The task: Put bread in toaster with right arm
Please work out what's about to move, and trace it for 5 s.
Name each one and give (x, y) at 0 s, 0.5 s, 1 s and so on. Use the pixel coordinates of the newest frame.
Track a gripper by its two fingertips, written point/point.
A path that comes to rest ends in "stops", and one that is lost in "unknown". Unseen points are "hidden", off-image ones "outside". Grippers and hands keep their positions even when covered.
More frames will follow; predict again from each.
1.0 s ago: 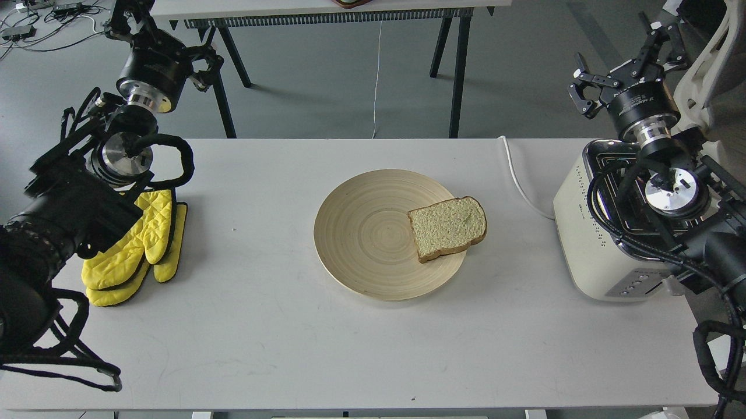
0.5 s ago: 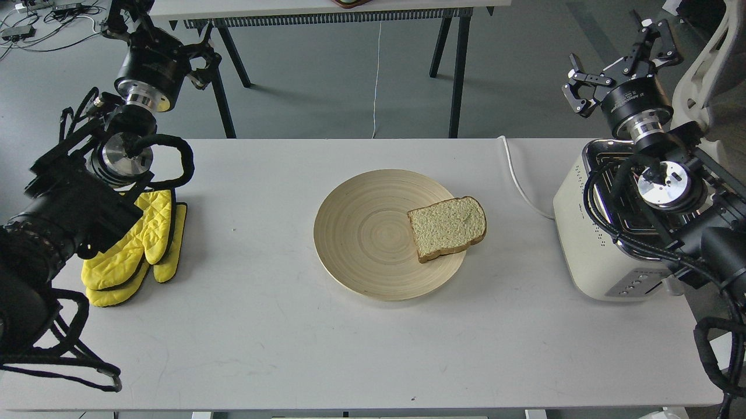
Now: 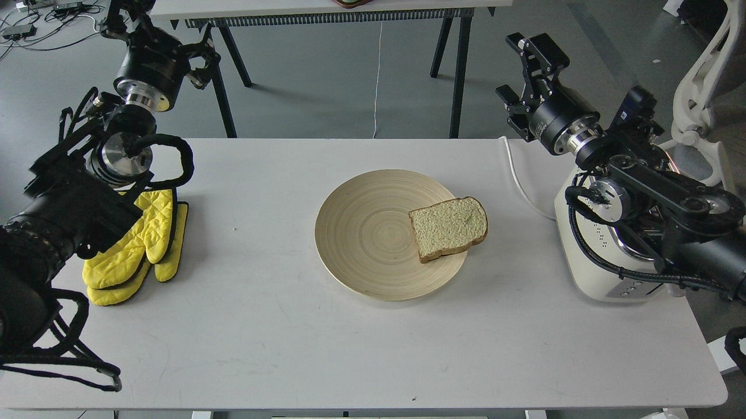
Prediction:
slice of bread: (448, 228) (448, 228) (448, 228) (446, 229) (453, 216) (473, 183) (500, 145) (579, 134) (645, 149) (653, 174) (634, 190)
robot's right gripper: (513, 41)/(504, 87) (477, 126)/(494, 154) (472, 180)/(495, 199) (462, 202)/(481, 217) (467, 211)/(472, 216) (464, 203)/(465, 204) (529, 117)/(530, 118) (656, 70)/(658, 71) (698, 101)/(700, 102) (679, 138)/(681, 139) (642, 149)/(690, 154)

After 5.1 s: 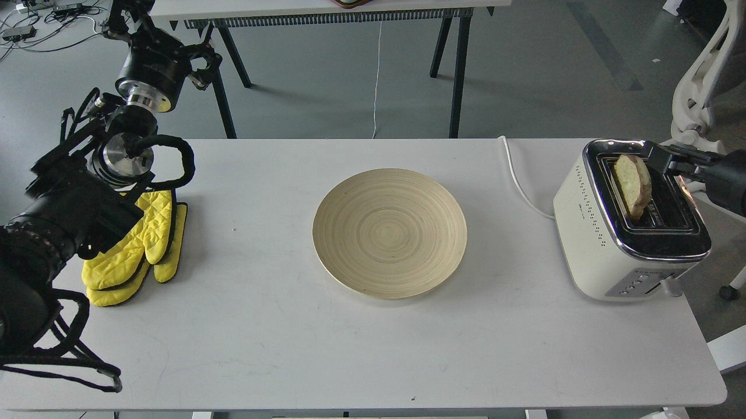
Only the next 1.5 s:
robot's right gripper: (642, 143)/(689, 149) outside/(635, 22) outside outside/(576, 12)

